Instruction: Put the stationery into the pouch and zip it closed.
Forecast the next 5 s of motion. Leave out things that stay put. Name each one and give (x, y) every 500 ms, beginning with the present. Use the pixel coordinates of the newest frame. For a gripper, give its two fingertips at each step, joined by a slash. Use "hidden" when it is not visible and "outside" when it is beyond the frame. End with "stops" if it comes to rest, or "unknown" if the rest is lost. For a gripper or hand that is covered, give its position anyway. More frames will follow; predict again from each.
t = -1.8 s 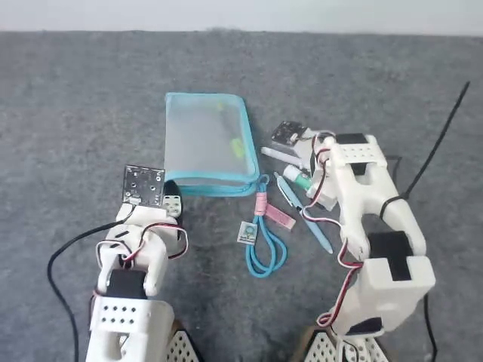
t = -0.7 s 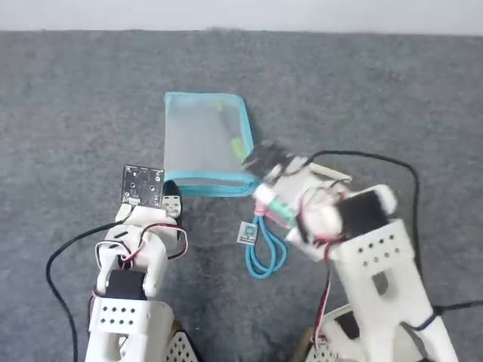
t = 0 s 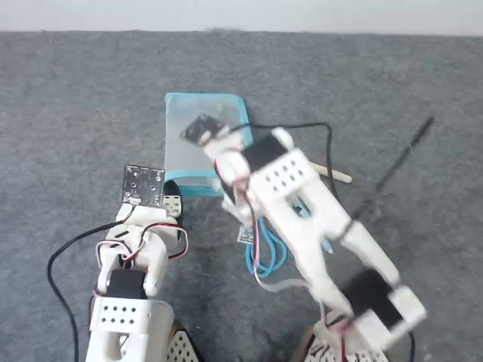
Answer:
translucent blue zipper pouch: (209, 145) (198, 140) stops
green and white glue stick: (220, 156) (205, 118) (202, 115) stops
lilac and cream pen: (306, 165) (306, 165) (306, 165) (306, 165) (306, 165) (306, 165) (295, 177) (282, 192) (265, 207) (250, 194) (214, 151)
dark pen with green cap: (230, 130) (216, 123) stops
right gripper: (219, 164)/(228, 156) (202, 127)/(214, 118) (205, 125)/(223, 115) (320, 165)/(330, 149) (322, 179)/(332, 162) (324, 177)/(330, 167) (315, 190)/(319, 182) (303, 208)/(307, 200) (286, 224)/(291, 217) (264, 210)/(270, 203) (220, 167)/(228, 160)

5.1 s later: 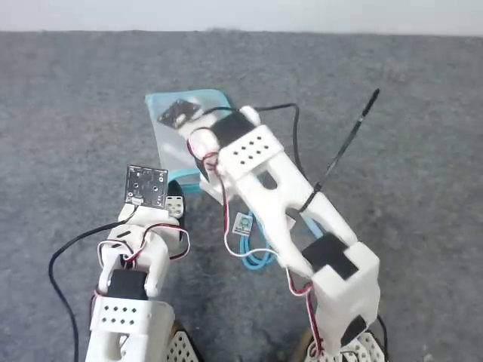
translucent blue zipper pouch: (200, 142) (200, 142) (200, 142) (200, 142) (200, 142) (200, 142) (200, 142) (200, 142) (200, 142) (186, 137) (192, 140)
green and white glue stick: (202, 115) (202, 115) (202, 115) (202, 115) (202, 115) (202, 115) (202, 115) (202, 115) (202, 115) (182, 114) (189, 114)
lilac and cream pen: (205, 141) (204, 139) (204, 138) (204, 138) (204, 138) (204, 138) (204, 138) (204, 138) (204, 138) (192, 136) (197, 136)
light blue pen: (303, 213) (303, 213) (303, 213) (303, 213) (297, 215) (280, 220) (264, 226) (248, 215) (222, 166) (189, 138) (191, 140)
dark pen with green cap: (218, 125) (218, 125) (218, 125) (218, 125) (218, 125) (218, 125) (218, 125) (218, 125) (218, 125) (204, 121) (210, 124)
right gripper: (210, 157)/(218, 151) (233, 163)/(246, 153) (269, 189)/(285, 177) (303, 224)/(318, 214) (299, 227)/(311, 219) (285, 232)/(294, 224) (270, 236)/(277, 229) (256, 225)/(261, 218) (227, 176)/(234, 170) (191, 146)/(205, 135) (216, 158)/(232, 146)

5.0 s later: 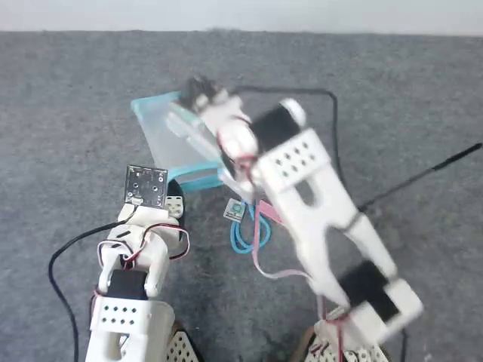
pink eraser: (274, 214) (274, 214) (273, 214) (280, 208) (288, 202) (273, 193) (244, 183) (216, 172) (206, 164) (201, 156) (201, 153)
right gripper: (216, 158)/(232, 146) (268, 221)/(282, 207) (270, 222)/(282, 210) (279, 216)/(289, 206) (287, 210)/(296, 202) (273, 201)/(282, 194) (244, 191)/(253, 183) (216, 181)/(224, 173) (224, 181)/(234, 173) (243, 184)/(255, 175) (253, 189)/(267, 179)

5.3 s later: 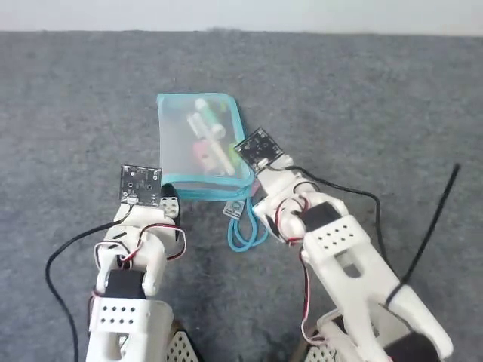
translucent blue zipper pouch: (202, 147) (202, 147) (200, 145) (198, 144) (216, 150) (249, 170) (246, 172) (238, 166) (237, 164) (236, 161) (235, 157)
green and white glue stick: (210, 118) (210, 118) (203, 116) (196, 114) (224, 123) (277, 152) (276, 153) (265, 145) (263, 144) (261, 142) (259, 141)
lilac and cream pen: (214, 144) (214, 144) (210, 141) (206, 138) (226, 147) (260, 176) (259, 177) (252, 170) (251, 168) stops
light blue pen: (206, 145) (206, 145) (202, 142) (198, 140) (218, 147) (253, 170) (252, 170) (245, 162) (243, 161) (241, 159) (240, 157)
pink eraser: (205, 156) (205, 156) (202, 154) (200, 151) (215, 154) (244, 169) (243, 168) (235, 162) (234, 160) (233, 158) (231, 156)
dark pen with green cap: (230, 134) (230, 134) (225, 131) (220, 127) (242, 139) (281, 172) (280, 175) (272, 168) (271, 166) (270, 164) (269, 162)
left gripper: (164, 183)/(168, 183) (164, 183)/(168, 183) (167, 183)/(171, 183) (170, 182)/(175, 183) (177, 183)/(181, 184) (181, 186)/(186, 187) (177, 187)/(182, 188) (174, 187)/(178, 187) stops
right gripper: (252, 194)/(266, 185) (241, 200)/(254, 190) (245, 193)/(255, 185) (249, 187)/(256, 181) (236, 195)/(241, 190) (208, 229)/(212, 223) (199, 248)/(202, 237) (212, 242)/(222, 225) (227, 228)/(242, 208) (230, 219)/(246, 198) (232, 209)/(250, 187)

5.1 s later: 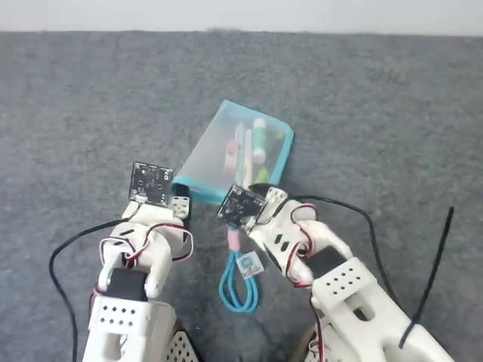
translucent blue zipper pouch: (235, 157) (235, 152) (235, 146) (235, 141) (239, 145) (242, 148) (245, 149) (246, 147) (246, 149) stops
green and white glue stick: (259, 141) (260, 138) (262, 135) (263, 132) (266, 134) (268, 135) (270, 136) (272, 136) (272, 139) (272, 143) (275, 142)
lilac and cream pen: (248, 165) (250, 160) (251, 154) (253, 149) (254, 151) (256, 153) (257, 153) (258, 151) (258, 153) stops
light blue pen: (239, 157) (241, 152) (242, 148) (244, 143) (246, 146) (247, 148) (249, 149) (250, 147) (250, 149) stops
pink eraser: (231, 155) (232, 151) (233, 147) (235, 143) (237, 145) (239, 147) (240, 147) (241, 147) (241, 149) stops
dark pen with green cap: (269, 161) (269, 157) (270, 153) (271, 149) (273, 151) (276, 154) (278, 155) (280, 153) (279, 156) stops
left gripper: (174, 184)/(179, 184) (183, 184)/(199, 190) (192, 183)/(220, 195) (201, 183)/(240, 201) (189, 181)/(215, 192) (176, 178)/(190, 183) (185, 185)/(191, 186) (226, 205)/(233, 210) (226, 203)/(233, 207) (217, 195)/(223, 198) (202, 187)/(208, 189)
right gripper: (232, 207)/(251, 185) (239, 196)/(253, 180) (246, 185)/(255, 175) (252, 174)/(257, 170) (255, 180)/(260, 175) (257, 185)/(263, 181) (260, 186)/(265, 182) (262, 181)/(267, 177) (259, 183)/(264, 178) (255, 186)/(260, 182) (258, 187)/(263, 182)

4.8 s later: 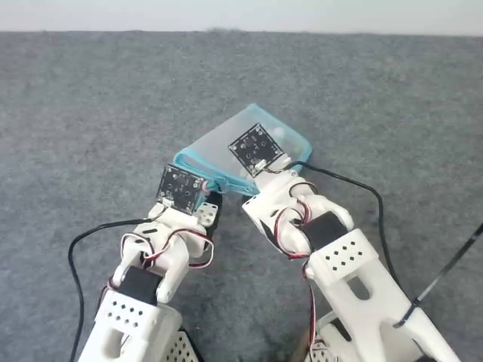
translucent blue zipper pouch: (243, 154) (251, 148) (263, 139) (266, 130) (276, 131) (287, 133) (295, 134) stops
green and white glue stick: (272, 146) (280, 137) (288, 128) (284, 118) (295, 115) (307, 112) (316, 109) stops
lilac and cream pen: (257, 158) (265, 151) (275, 140) (275, 127) (286, 126) (296, 124) (304, 122) stops
light blue pen: (250, 154) (257, 147) (267, 138) (267, 127) (278, 125) (288, 123) (297, 122) stops
pink eraser: (241, 153) (248, 146) (258, 138) (260, 129) (270, 127) (280, 126) (288, 124) stops
dark pen with green cap: (278, 161) (287, 154) (297, 143) (296, 133) (307, 133) (317, 133) (326, 133) stops
left gripper: (211, 190)/(217, 192) (187, 183)/(193, 184) (179, 181)/(185, 181) (182, 180)/(188, 180) (175, 176)/(194, 176) (168, 171)/(200, 171) (162, 167)/(204, 167) (157, 164)/(199, 165) (165, 203)/(202, 206) (196, 229)/(202, 231) (196, 229)/(202, 231)
right gripper: (253, 189)/(258, 184) (265, 185)/(270, 180) (281, 176)/(286, 173) (293, 166)/(299, 162) (298, 171)/(307, 168) (304, 177)/(315, 173) (309, 186)/(322, 183) (312, 213)/(325, 209) (312, 222)/(321, 219) (328, 245)/(335, 243) (365, 256)/(371, 256)

